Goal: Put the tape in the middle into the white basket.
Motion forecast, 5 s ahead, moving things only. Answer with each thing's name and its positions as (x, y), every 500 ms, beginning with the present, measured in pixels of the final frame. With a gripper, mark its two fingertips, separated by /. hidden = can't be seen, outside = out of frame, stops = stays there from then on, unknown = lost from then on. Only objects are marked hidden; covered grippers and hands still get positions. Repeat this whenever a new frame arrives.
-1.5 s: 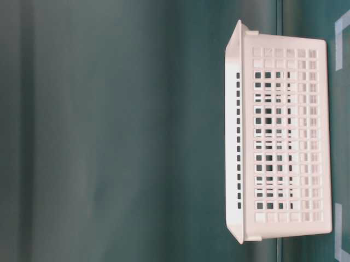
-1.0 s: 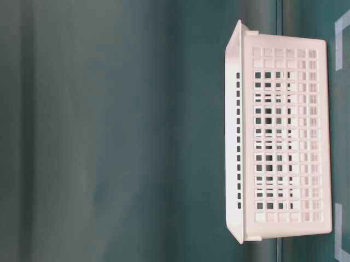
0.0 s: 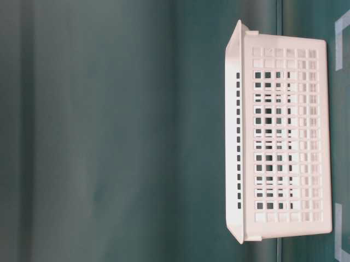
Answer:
black gripper: outside outside (268, 48)/(246, 64) (287, 59)/(265, 72) (316, 78)/(292, 87) (345, 98)/(319, 102) (349, 117)/(343, 119) (349, 125)/(349, 128) (349, 130)/(349, 132) (349, 133)/(349, 135) (349, 134)/(349, 136)

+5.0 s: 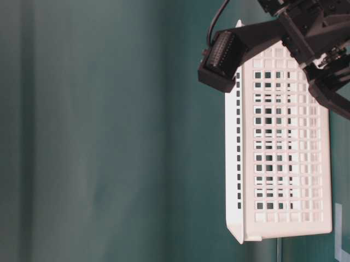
teal tape roll: hidden hidden hidden hidden hidden (307, 129) (239, 119) (229, 120) (221, 115) (213, 110) (210, 105)
black gripper: (349, 134)/(349, 136) (349, 140)/(349, 141) (349, 145)/(349, 146) (349, 145)/(349, 146) (349, 148)/(349, 148) (319, 148)/(300, 145) (241, 137)/(233, 135) (230, 139)/(224, 136) (221, 134)/(217, 131) (213, 128)/(210, 125) (209, 123)/(207, 120)

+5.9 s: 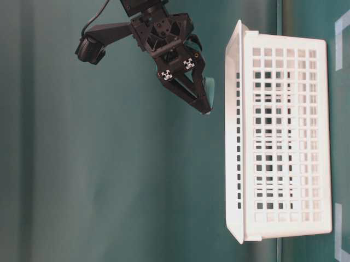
teal tape roll: (208, 96) (265, 97) (310, 99) stops
black gripper: (207, 112)/(205, 110) (207, 111)/(204, 109) (207, 111)/(205, 108) (211, 111)/(208, 108) (216, 109)/(212, 106) (231, 95)/(223, 94) (253, 78)/(239, 82) (263, 38)/(247, 51) (258, 6)/(240, 9) outside outside

